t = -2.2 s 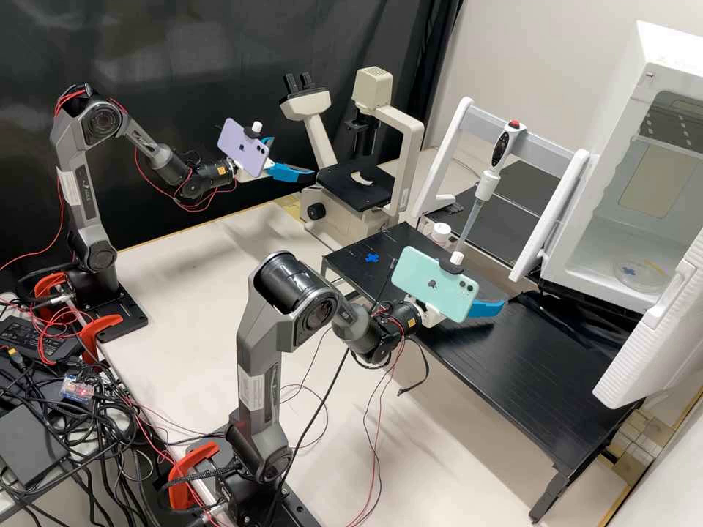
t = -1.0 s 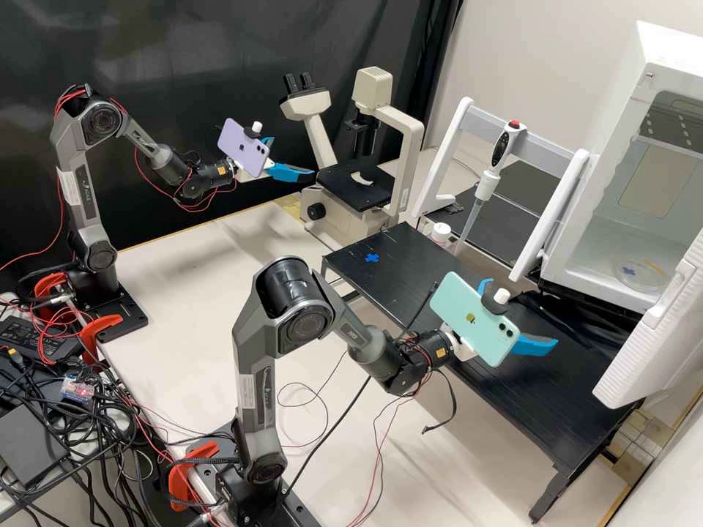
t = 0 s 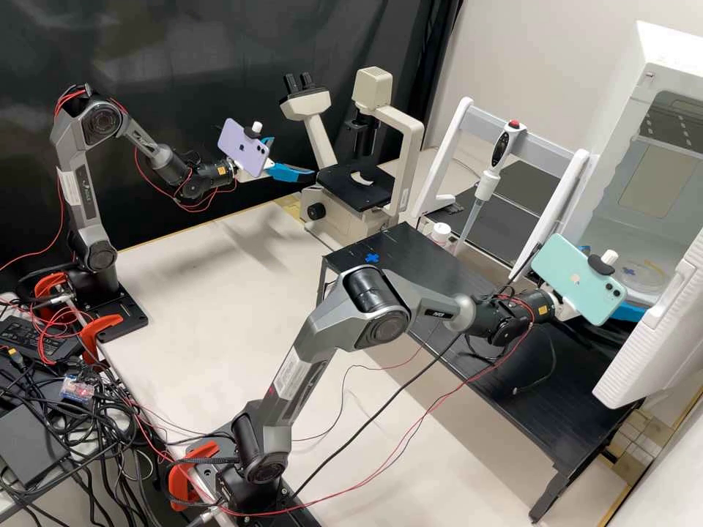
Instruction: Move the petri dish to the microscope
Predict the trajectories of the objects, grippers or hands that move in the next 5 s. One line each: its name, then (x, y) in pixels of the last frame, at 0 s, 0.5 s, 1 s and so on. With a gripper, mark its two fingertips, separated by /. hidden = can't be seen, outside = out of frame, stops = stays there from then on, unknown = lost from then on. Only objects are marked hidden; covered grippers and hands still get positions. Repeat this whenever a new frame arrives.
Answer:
clear petri dish: (640, 274) (640, 274) (640, 274) (640, 274) (640, 274) (639, 274) (635, 274) (627, 280) (624, 276) (633, 275) (618, 278)
robot's right gripper: (656, 311)/(595, 251) (672, 306)/(609, 255) (667, 292)/(624, 259) (657, 292)/(614, 259) (658, 295)/(615, 262) (654, 295)/(612, 262) (650, 301)/(608, 267) (647, 300)/(603, 265) (643, 301)/(597, 266) (669, 282)/(619, 248) (639, 310)/(594, 274)

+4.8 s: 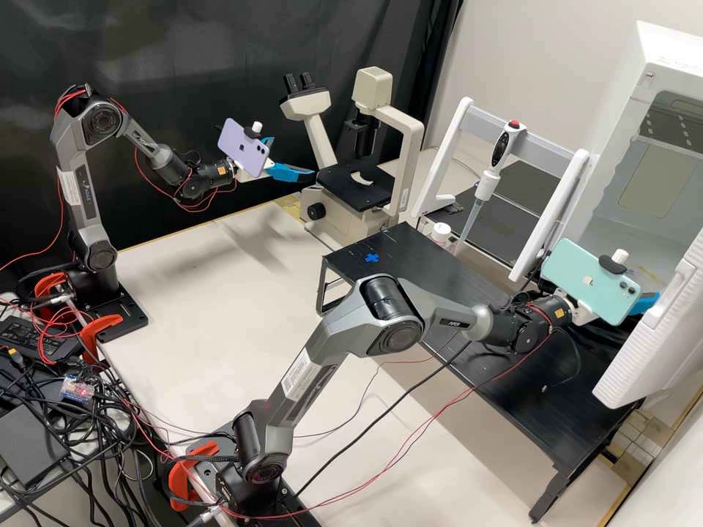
clear petri dish: (632, 280) (597, 275) (514, 245) (417, 205) (351, 181) (343, 176) (343, 177) (347, 176) (338, 180) stops
robot's right gripper: (657, 301)/(610, 266) (618, 303)/(572, 265) (548, 268)/(500, 233) (435, 204)/(384, 187) (367, 176)/(319, 172) (366, 177)/(322, 174) (365, 184)/(323, 181) (364, 187)/(323, 179) (360, 192)/(320, 186) (362, 193)/(323, 188) (363, 199)/(324, 189)

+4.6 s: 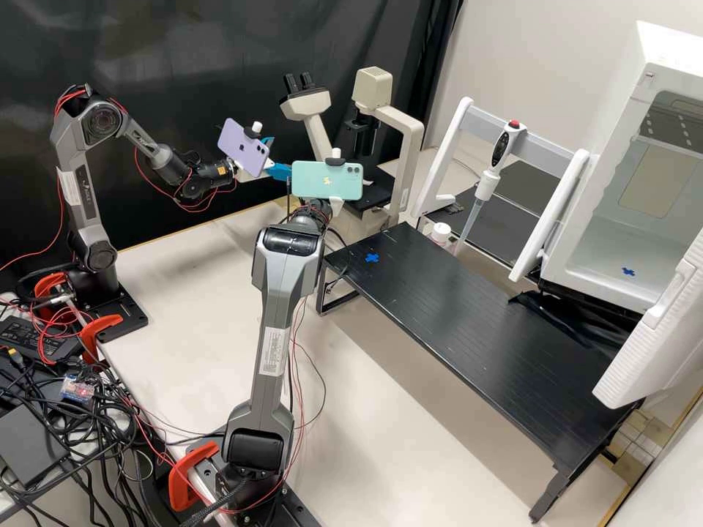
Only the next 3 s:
robot's right gripper: (362, 193)/(322, 188) (363, 199)/(324, 189) (365, 200)/(326, 190) (376, 206)/(317, 191) (381, 210)/(323, 196) (384, 209)/(320, 191) (470, 266)/(407, 230)

